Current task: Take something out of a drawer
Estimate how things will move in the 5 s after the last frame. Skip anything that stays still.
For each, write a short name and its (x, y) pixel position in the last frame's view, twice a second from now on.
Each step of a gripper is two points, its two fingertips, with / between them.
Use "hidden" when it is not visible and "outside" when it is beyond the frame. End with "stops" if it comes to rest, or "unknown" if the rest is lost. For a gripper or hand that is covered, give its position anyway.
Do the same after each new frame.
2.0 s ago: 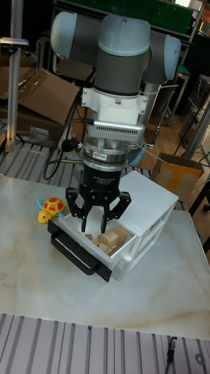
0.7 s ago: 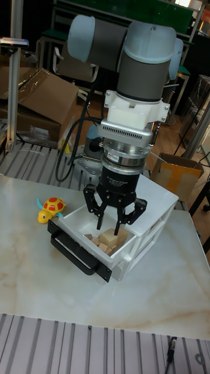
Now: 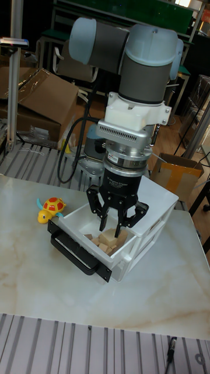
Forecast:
black two-finger gripper: (102, 230)/(117, 237) (101, 229)/(116, 236) (100, 229)/(115, 236) (101, 229)/(116, 237) (103, 231)/(118, 238) (101, 231)/(116, 238) (99, 231)/(115, 238) (98, 232)/(114, 239) (99, 234)/(115, 241) (100, 235)/(116, 243) (101, 237)/(117, 244)

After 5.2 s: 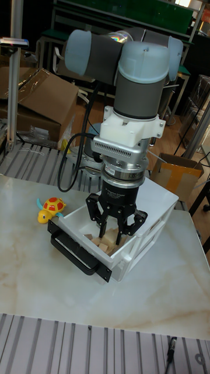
light wooden cube: (110, 239) (109, 235) (110, 229) (110, 215) (96, 208) (81, 202) (62, 200) (55, 195) (48, 190) (41, 191) (33, 195)
black two-finger gripper: (101, 237)/(118, 244) (102, 234)/(117, 240) (103, 228)/(117, 234) (103, 214)/(118, 218) (89, 207)/(104, 211) (75, 202)/(90, 204) (56, 200)/(73, 201) (49, 195)/(66, 195) (42, 189)/(59, 190) (35, 190)/(51, 191) (27, 195)/(44, 196)

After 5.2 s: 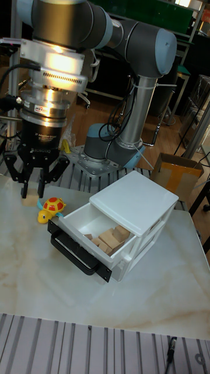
light wooden cube: (30, 197) (25, 193) (19, 210) (12, 227) (13, 235) (15, 246) (16, 257) (15, 261) (16, 265) (18, 268) (19, 269)
black two-finger gripper: (24, 197)/(41, 198) (19, 194)/(35, 195) (12, 211)/(29, 211) (5, 229)/(22, 228) (6, 237)/(22, 237) (7, 248)/(23, 247) (9, 259)/(24, 258) (8, 264)/(23, 262) (6, 267)/(24, 265) (4, 269)/(25, 266) (3, 267)/(25, 265)

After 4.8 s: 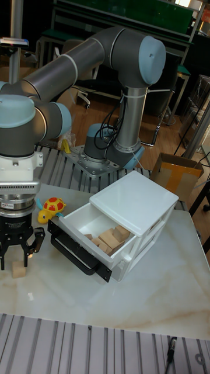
black two-finger gripper: (3, 270)/(26, 267) (5, 261)/(23, 259) (9, 250)/(19, 249) (7, 254)/(14, 253) (5, 257)/(9, 257) (4, 258)/(7, 258) (4, 258)/(7, 258) (4, 258)/(7, 258) (4, 257)/(7, 257) (5, 257)/(8, 257) (5, 255)/(9, 255)

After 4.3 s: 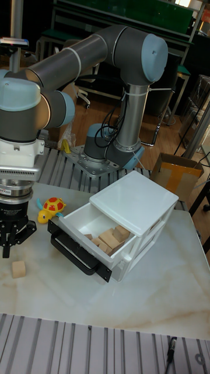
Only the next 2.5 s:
black two-finger gripper: (4, 257)/(8, 257) (5, 256)/(8, 256) (6, 255)/(9, 255) (7, 251)/(10, 251) (9, 246)/(13, 246) (10, 244)/(13, 244)

